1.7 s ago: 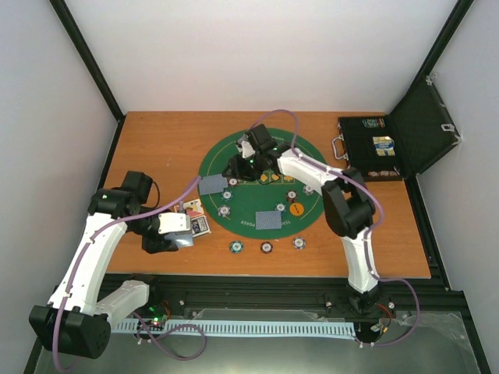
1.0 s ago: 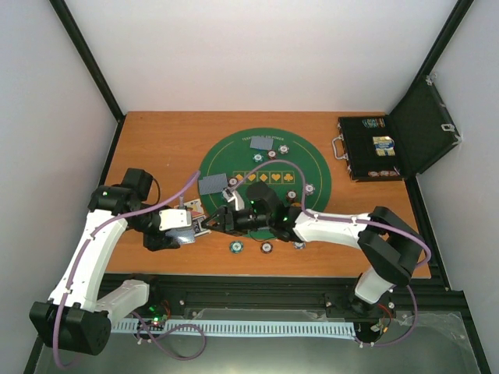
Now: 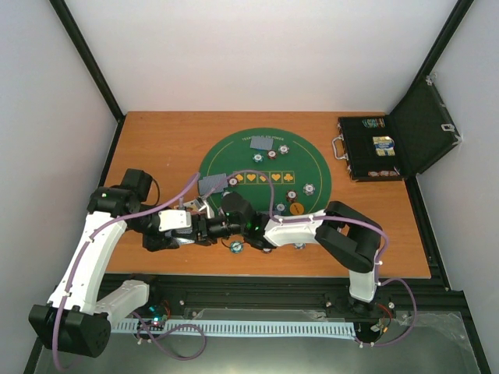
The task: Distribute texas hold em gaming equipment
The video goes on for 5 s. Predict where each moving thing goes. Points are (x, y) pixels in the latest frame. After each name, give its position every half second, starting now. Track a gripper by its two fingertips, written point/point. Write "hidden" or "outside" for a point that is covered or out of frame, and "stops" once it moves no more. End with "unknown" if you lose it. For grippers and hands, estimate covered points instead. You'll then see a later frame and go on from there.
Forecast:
blue-backed playing card: (181, 236) (182, 235) (185, 233) (196, 227) (231, 195) (257, 143) (262, 138) (262, 141) stops
robot's right gripper: (173, 234)/(181, 238) (182, 233)/(187, 236) (188, 232)/(192, 233) (198, 229)/(199, 229) (232, 203)/(232, 204) (263, 142)/(263, 142) (263, 139)/(263, 139) (264, 142)/(269, 145) (269, 138)/(282, 144) (225, 214)/(240, 217) (194, 227)/(207, 230)

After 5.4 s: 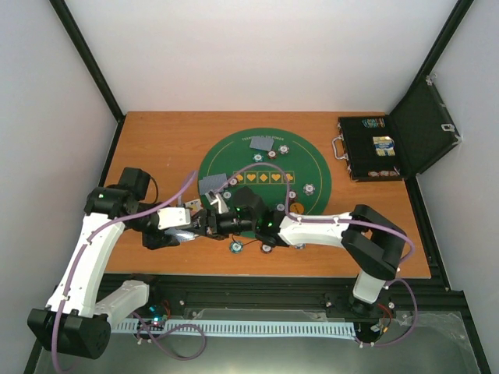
blue-backed playing card: (181, 233) (181, 234) (184, 234) (194, 228) (216, 222) (272, 217) (270, 220) (268, 222) (267, 222) (267, 222) hidden
robot's right gripper: (181, 227)/(193, 231) (174, 230)/(184, 235) (185, 231)/(193, 235) (195, 227)/(198, 229) (222, 220)/(223, 220) (275, 217)/(276, 217) (272, 220)/(274, 221) (278, 212)/(291, 216) (224, 215)/(239, 218) (188, 228)/(199, 232) (170, 234)/(181, 239)

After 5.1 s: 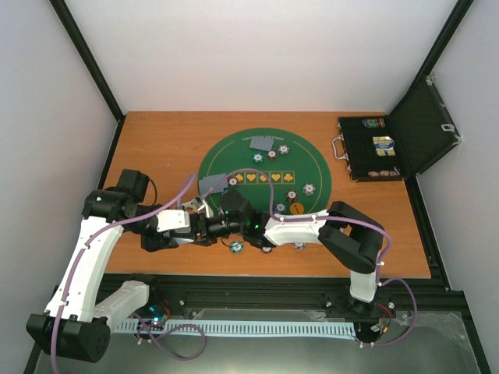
four of hearts card: (179, 235) (183, 233) (199, 223) (232, 180) hidden hidden hidden (248, 183) stops
robot's right gripper: (171, 234)/(181, 239) (184, 231)/(191, 236) (200, 224)/(200, 224) (237, 181)/(238, 181) (259, 170)/(259, 169) (249, 176)/(249, 175) (247, 192)/(253, 172) (258, 168)/(283, 152) (267, 172)/(274, 173) (256, 183)/(261, 185) (249, 175)/(255, 177)

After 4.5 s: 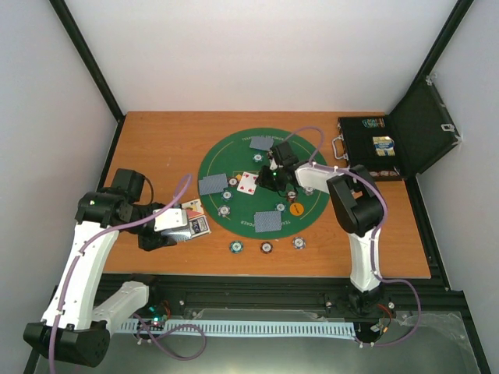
red diamonds number card: (176, 234) (178, 232) (177, 233) (177, 234) (176, 235) (177, 235) (178, 234) (185, 233) (197, 226) (226, 177) hidden
robot's right gripper: (255, 183)/(261, 185) (249, 174)/(255, 177) (254, 170)/(255, 170) (242, 169)/(259, 176) (204, 219)/(219, 221) (181, 227)/(192, 232) (171, 230)/(179, 236) (185, 230)/(189, 234) (197, 229)/(198, 229) (228, 171)/(229, 171) (254, 170)/(255, 169)

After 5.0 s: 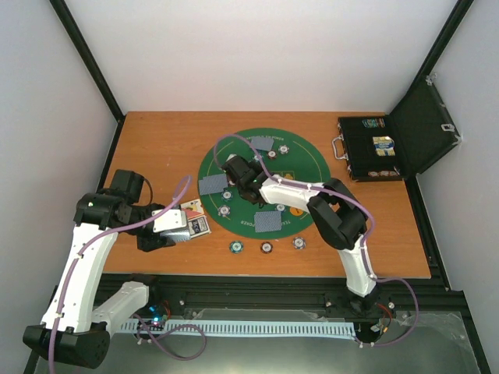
red-suited number card: (175, 235) (175, 234) (175, 233) (175, 232) (175, 232) (175, 232) (175, 232) (175, 232) (178, 231) (184, 228) (208, 210)
robot's right gripper: (254, 170)/(255, 169) (254, 187)/(256, 180) (257, 194)/(264, 181) (249, 152)/(279, 142) (217, 203)/(237, 207) (189, 222)/(202, 226) (179, 228)/(191, 233) (168, 230)/(177, 235) (176, 228)/(181, 232) (183, 227)/(187, 229) (195, 222)/(196, 223)

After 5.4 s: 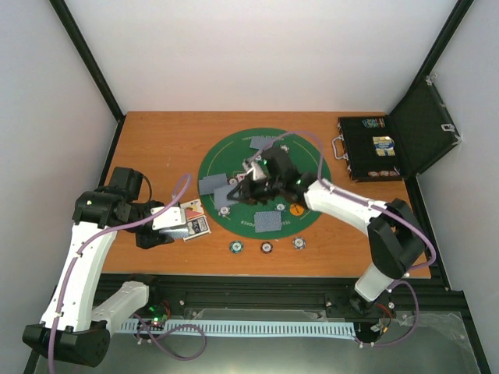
red-suited number card: (226, 196) (255, 145) hidden hidden hidden hidden (264, 182) stops
blue-backed playing card: (175, 231) (175, 231) (175, 231) (175, 231) (175, 231) (175, 231) (175, 230) (176, 230) (177, 230) (183, 226) (193, 219)
robot's right gripper: (228, 196)/(228, 197) (269, 161)/(270, 161) (266, 165)/(266, 165) (263, 186)/(266, 180) (257, 186)/(269, 173) (229, 189)/(251, 187) (199, 221)/(215, 222) (182, 229)/(197, 233) (172, 227)/(184, 233) (182, 225)/(189, 230) (198, 220)/(199, 220)

